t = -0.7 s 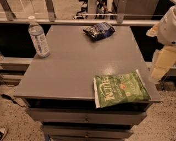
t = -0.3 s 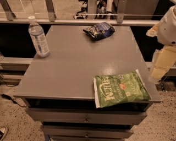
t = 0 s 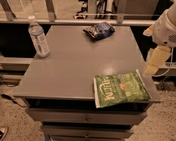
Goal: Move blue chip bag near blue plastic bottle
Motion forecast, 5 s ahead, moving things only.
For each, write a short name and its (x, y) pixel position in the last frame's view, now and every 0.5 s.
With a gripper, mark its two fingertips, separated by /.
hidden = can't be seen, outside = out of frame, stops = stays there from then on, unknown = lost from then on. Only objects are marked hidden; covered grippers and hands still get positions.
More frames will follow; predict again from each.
robot gripper: (145, 76)/(144, 34) (134, 62)/(136, 26) (125, 50)/(131, 17) (121, 50)/(129, 18) (112, 47)/(122, 19) (100, 43)/(113, 21) (93, 42)/(106, 20) (89, 42)/(103, 20) (89, 42)/(102, 21) (91, 38)/(100, 24) (96, 29)/(98, 27)

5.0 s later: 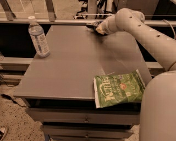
blue chip bag: (101, 28) (98, 28) (90, 30) (79, 33) (71, 38) (66, 41) (64, 44) (61, 46) (61, 47) (61, 46) (63, 46)
robot gripper: (96, 29)/(98, 27) (95, 28)/(97, 26) (89, 29)/(91, 27) (81, 32)/(82, 30) (74, 37)/(76, 34) (70, 41)/(72, 37) (68, 44)/(69, 40) (65, 46)/(66, 43) (63, 49)/(64, 45) (63, 50)/(64, 46) (65, 52)/(65, 48)

